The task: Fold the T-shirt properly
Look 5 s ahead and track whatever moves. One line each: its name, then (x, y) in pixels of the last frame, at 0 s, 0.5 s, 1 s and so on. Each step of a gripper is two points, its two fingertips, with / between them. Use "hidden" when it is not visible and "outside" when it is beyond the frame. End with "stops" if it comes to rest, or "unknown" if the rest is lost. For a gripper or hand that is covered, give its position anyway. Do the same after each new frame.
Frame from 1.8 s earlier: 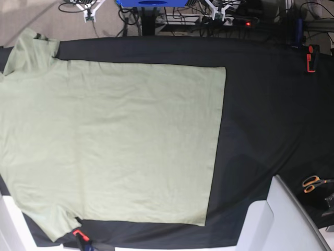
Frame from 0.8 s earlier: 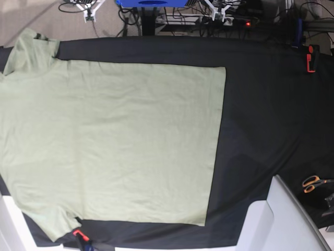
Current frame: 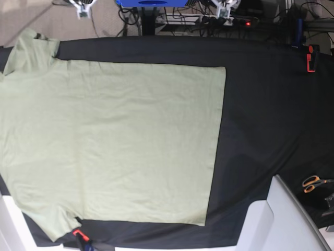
light green T-shirt: (106, 138) (106, 138) (106, 138) (106, 138) (106, 138) (106, 138) (106, 138) (106, 138) (105, 141) (103, 144) (104, 152)
robot's left gripper: (216, 3)/(216, 3) (236, 7)/(236, 7) (273, 67)/(260, 65) (268, 68)/(255, 67) (264, 67)/(252, 68) (248, 68)/(236, 70) (226, 71)/(215, 73) (218, 77)/(206, 80) (208, 80)/(208, 80) (210, 108)/(210, 109) (207, 117)/(206, 117)
robot's right gripper: outside (38, 4)/(37, 4) (24, 84)/outside (12, 71)/outside (19, 73)/(3, 61) (15, 66)/(14, 65) (15, 64)/(15, 64) (16, 64)/(15, 63) (8, 64)/(8, 63) (1, 95)/(1, 95) (3, 118)/(2, 118)

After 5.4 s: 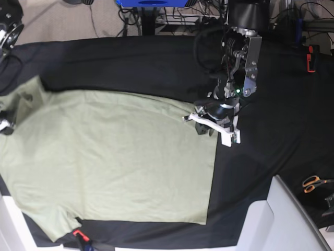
light green T-shirt: (104, 158) (105, 164) (106, 167) (106, 169) stops
robot's left gripper: (201, 131)/(200, 132) (203, 145)/(202, 145) (211, 148)/(211, 149) (201, 154)/(201, 155) (227, 157)/(212, 162) (238, 109)/(227, 110) (221, 93)/(210, 94) (216, 95)/(205, 98) (215, 93)/(206, 97) (218, 94)/(209, 97) (232, 96)/(223, 100)
robot's right gripper: (10, 135)/(10, 134) (8, 152)/(8, 152) (1, 159)/(1, 159) (6, 153)/(6, 153) outside (0, 112)/outside (0, 126)/outside (2, 118)/(2, 112) (6, 120)/(5, 107) outside outside

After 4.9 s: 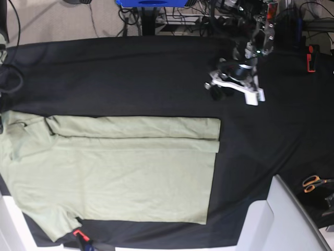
light green T-shirt: (107, 169) (107, 170) (107, 170) (107, 170) (107, 167) (109, 155) (113, 135) (117, 120) (121, 111) stops
robot's left gripper: (227, 96)/(218, 100) (227, 104)/(218, 109) (211, 118)/(203, 124) (208, 123)/(201, 129) (208, 127)/(208, 128) (210, 104)/(209, 105) (222, 74)/(221, 74) (232, 57)/(231, 57) (234, 55)/(233, 55) (260, 49)/(238, 61) (290, 53)/(290, 53)
robot's right gripper: outside (4, 120)/(4, 119) (4, 118)/(4, 117) (3, 116)/(3, 115) (3, 115)/(3, 115) outside outside outside (1, 58)/(1, 57) outside (25, 63)/(25, 63)

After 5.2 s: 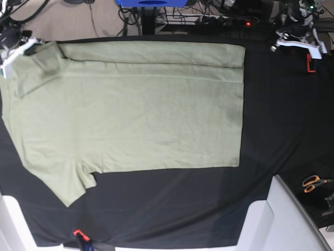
robot's right gripper: (31, 57)/(31, 57) (38, 53)/(27, 51) (56, 45)/(56, 45) (71, 49)/(71, 49) (65, 55)/(65, 55) (66, 64)/(66, 64) (63, 75)/(63, 75) (45, 99)/(45, 99) (77, 69)/(60, 77) (67, 59)/(54, 65) (64, 61)/(63, 61)

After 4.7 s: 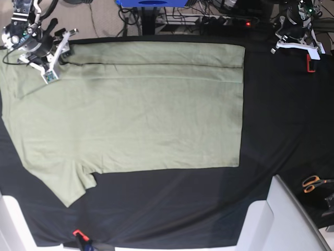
robot's right gripper: (69, 57)/(56, 63) (62, 64)/(61, 64) (55, 88)/(54, 88) (60, 84)/(42, 91) (25, 141)/(8, 141) (20, 165)/(4, 160) (13, 149)/outside (14, 139)/outside (16, 137)/(7, 133) (12, 136)/(11, 136) (14, 134)/(13, 134)

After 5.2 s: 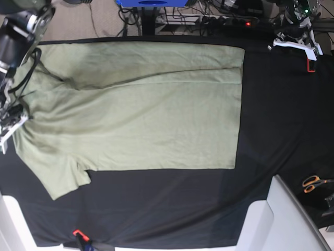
light green T-shirt: (120, 109) (121, 108) (122, 108) (122, 108) (122, 108) (122, 108) (122, 107) (123, 106) (123, 103) stops
robot's left gripper: (285, 51)/(285, 51) (285, 51)/(285, 51) (285, 53)/(285, 53) (285, 53)/(285, 53) (293, 79)/(280, 90) (255, 112)/(236, 125) (238, 116)/(230, 120) (234, 114)/(233, 114) (240, 101)/(240, 101) (262, 109)/(237, 121) (259, 129)/(243, 141)
robot's right gripper: (13, 129)/(12, 129) (18, 103)/(15, 103) (25, 130)/(4, 129) (34, 132)/(20, 126) (29, 127)/(28, 127) stops

